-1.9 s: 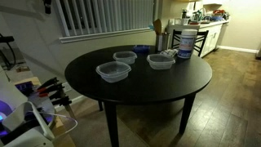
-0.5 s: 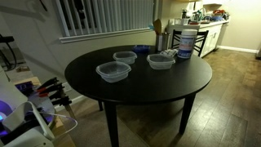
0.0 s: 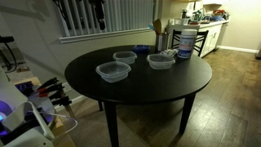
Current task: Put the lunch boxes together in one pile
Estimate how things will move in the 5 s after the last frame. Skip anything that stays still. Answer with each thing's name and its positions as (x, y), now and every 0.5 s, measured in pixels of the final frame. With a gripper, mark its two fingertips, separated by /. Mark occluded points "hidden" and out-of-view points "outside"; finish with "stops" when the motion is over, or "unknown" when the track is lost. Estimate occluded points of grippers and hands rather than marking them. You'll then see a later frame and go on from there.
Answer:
clear plastic lunch box: (113, 71) (113, 71) (113, 71) (113, 71) (114, 72) (114, 73) (105, 72) (94, 66) (86, 58) (89, 47) (102, 43)
gripper: (103, 28)/(103, 30) (104, 28)/(103, 30) (106, 48)/(106, 47) (108, 65)/(108, 62) (106, 72)/(106, 70) (107, 71)/(106, 71) (106, 70)/(106, 70) (97, 64)/(97, 64) (89, 58)/(89, 58) (94, 48)/(94, 49) (107, 42)/(107, 43)

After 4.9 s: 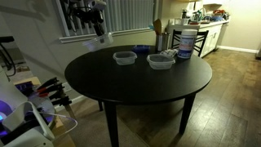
clear plastic lunch box: (98, 42) (113, 44) (124, 46) (125, 48) (125, 52) (125, 57) stops
gripper: (103, 43)/(103, 43) (116, 44)/(116, 44) (123, 44)/(123, 44) (124, 48)/(124, 47) (123, 49)/(123, 48) (119, 50)/(119, 48) (118, 41)/(118, 41) (125, 42)/(128, 41) (138, 43)/(145, 39) (144, 57)/(151, 52) (151, 66)/(157, 62)

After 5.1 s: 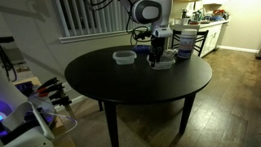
clear plastic lunch box: (161, 61) (164, 60) (159, 60) (151, 60) (149, 60) (149, 60) (149, 59) (151, 57) stops
gripper: (153, 67)/(158, 63) (153, 68)/(155, 66) (151, 64)/(152, 63) (142, 53)/(142, 53) (128, 42)/(129, 42) (127, 46)/(128, 43) (136, 60)/(140, 55) (146, 70)/(149, 64) (147, 64)/(149, 58) (147, 57)/(149, 51) (146, 65)/(148, 59)

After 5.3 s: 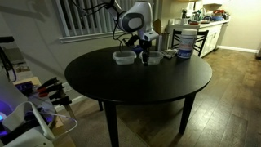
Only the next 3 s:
clear plastic lunch box: (125, 57) (125, 57) (124, 57) (124, 56) (125, 54) (121, 56) (119, 57)
clear plastic lunch box: (125, 58) (125, 58) (124, 58) (124, 57) (125, 55) (121, 57) (119, 58)
clear plastic lunch box: (151, 58) (151, 58) (148, 54) (141, 50) (129, 50) (121, 54) (119, 55)
gripper: (146, 66)/(148, 61) (147, 64)/(148, 62) (146, 59)/(146, 58) (141, 49)/(141, 48) (128, 50)/(128, 49) (119, 53)/(119, 53) (117, 55)/(117, 54)

